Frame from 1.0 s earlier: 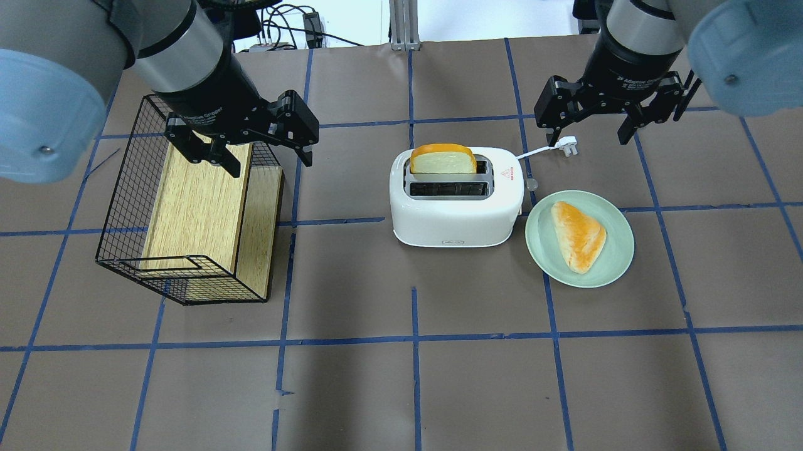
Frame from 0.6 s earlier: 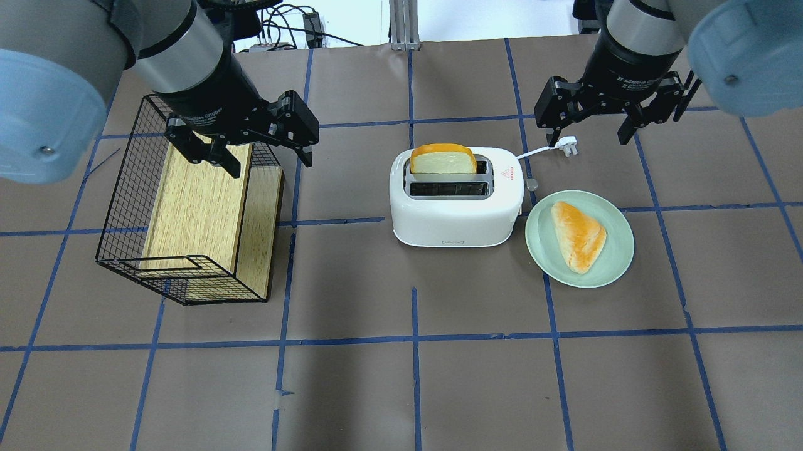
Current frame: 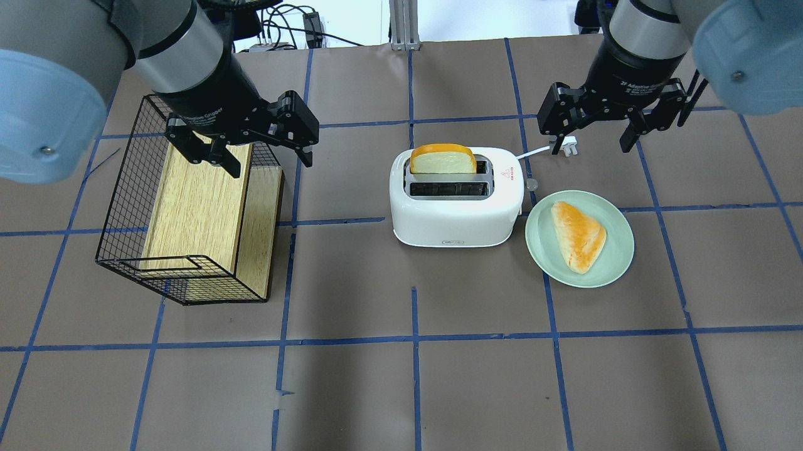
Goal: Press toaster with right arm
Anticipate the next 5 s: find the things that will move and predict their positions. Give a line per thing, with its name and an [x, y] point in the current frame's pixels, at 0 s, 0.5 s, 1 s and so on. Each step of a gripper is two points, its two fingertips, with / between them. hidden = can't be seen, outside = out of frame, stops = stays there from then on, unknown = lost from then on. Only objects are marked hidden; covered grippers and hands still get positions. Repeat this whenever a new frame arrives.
right gripper: [555, 153]/[625, 150] [563, 152]/[607, 150] [575, 147]/[581, 146] [563, 152]/[569, 151] [555, 149]/[567, 150] [552, 161]/[565, 162] [548, 174]/[559, 177] [541, 182]/[551, 184] [537, 190]/[546, 191] [537, 194]/[546, 195] [536, 200]/[545, 201]

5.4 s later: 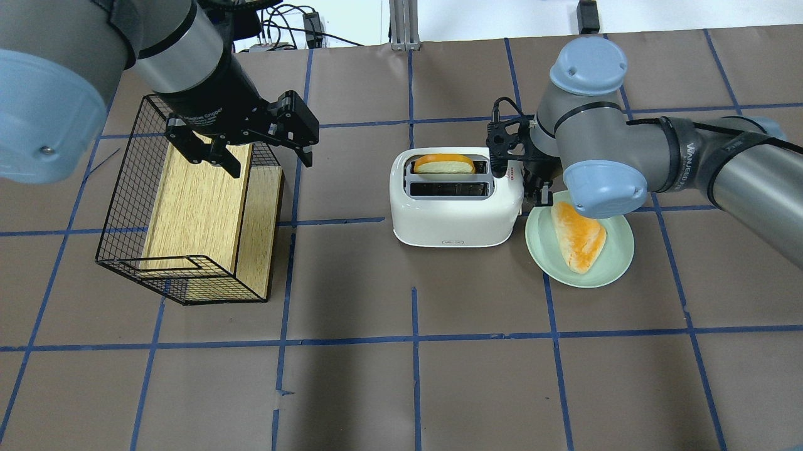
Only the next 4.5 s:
right gripper: [536, 204]/[545, 205] [536, 205]/[545, 206] [535, 205]/[544, 207] [534, 205]/[543, 207] [534, 203]/[543, 204] [538, 185]/[547, 185] [543, 163]/[553, 164] [549, 141]/[556, 142] [547, 135]/[571, 134] [541, 141]/[594, 135]

